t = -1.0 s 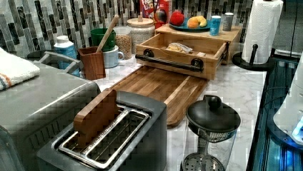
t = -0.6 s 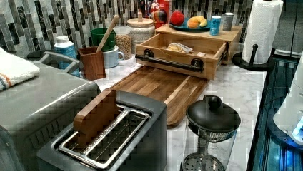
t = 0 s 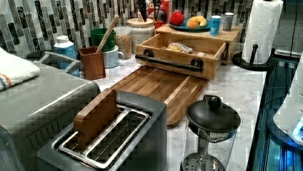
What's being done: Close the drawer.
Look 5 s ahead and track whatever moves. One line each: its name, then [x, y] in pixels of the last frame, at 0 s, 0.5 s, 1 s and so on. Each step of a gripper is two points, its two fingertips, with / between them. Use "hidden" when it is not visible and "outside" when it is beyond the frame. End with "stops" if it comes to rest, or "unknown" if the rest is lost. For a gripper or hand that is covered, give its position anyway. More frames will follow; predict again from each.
wooden drawer with black handle: [180, 55] [180, 55] [180, 55] [180, 55] [180, 55] [181, 55] [182, 54] [184, 53] [188, 49] [193, 45] [197, 41]
black robot gripper: [145, 22]/[157, 21] [147, 30]/[163, 25] [144, 38]/[148, 36] [144, 53]/[148, 51] [145, 68]/[147, 67] [153, 73]/[155, 72] [161, 79]/[163, 78] [167, 79]/[169, 78] [171, 71]/[173, 71] [175, 63]/[177, 62] [179, 57]/[181, 56]

